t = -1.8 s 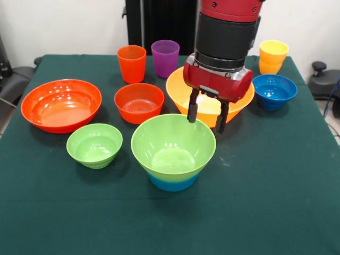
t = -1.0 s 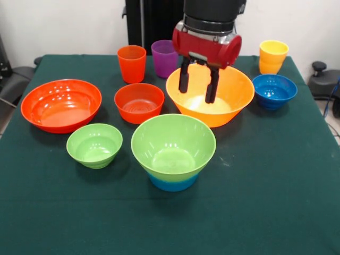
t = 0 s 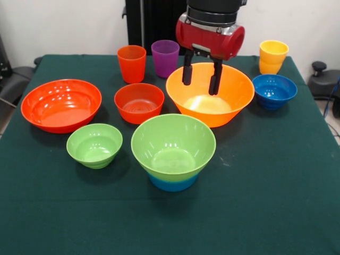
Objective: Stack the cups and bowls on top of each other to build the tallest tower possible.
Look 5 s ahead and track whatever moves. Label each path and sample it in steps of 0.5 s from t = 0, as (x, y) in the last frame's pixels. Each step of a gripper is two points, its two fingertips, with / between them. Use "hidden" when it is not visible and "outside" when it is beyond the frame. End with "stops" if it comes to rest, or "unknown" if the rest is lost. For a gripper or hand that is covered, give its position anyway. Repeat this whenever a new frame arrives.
gripper: (212, 93)/(192, 85) (213, 91)/(193, 83) (216, 71)/(199, 64) (217, 59)/(200, 52) (235, 52)/(219, 46) (283, 39)/(264, 36) (309, 38)/(289, 35) (308, 44)/(290, 39) (294, 50)/(277, 44) (286, 57)/(270, 50) (285, 61)/(269, 53)

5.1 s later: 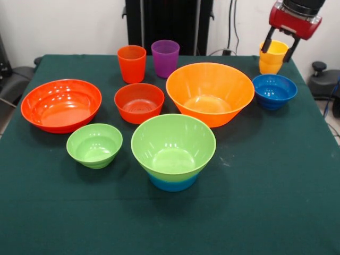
yellow plastic cup: (273, 57) (273, 57) (273, 57) (273, 57) (273, 57) (273, 57) (273, 57) (274, 56) (274, 55) (272, 50) (269, 44)
gripper: (285, 61)/(269, 53) (295, 57)/(279, 50) (297, 55)/(281, 48) (296, 56)/(281, 48) (290, 54)/(276, 47) (291, 54)/(276, 47) (296, 60)/(281, 53) (298, 62)/(284, 56) (298, 65)/(283, 59) (294, 61)/(280, 55) (287, 55)/(274, 49)

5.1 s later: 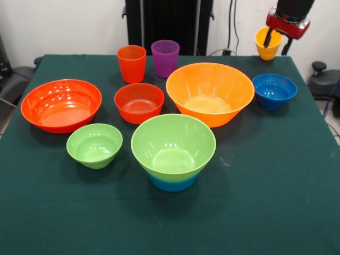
yellow plastic cup: (268, 43) (267, 45) (268, 53) (268, 53) (268, 53) (266, 53) (263, 51) (250, 61) hidden hidden hidden
gripper: (286, 54)/(273, 48) (283, 56)/(270, 50) (289, 56)/(275, 50) (290, 56)/(277, 50) (290, 56)/(277, 50) (286, 57)/(273, 52) (274, 58)/(262, 52) (276, 41)/(264, 34) (283, 30)/(283, 30) (280, 46)/(280, 46) (277, 57)/(277, 57)

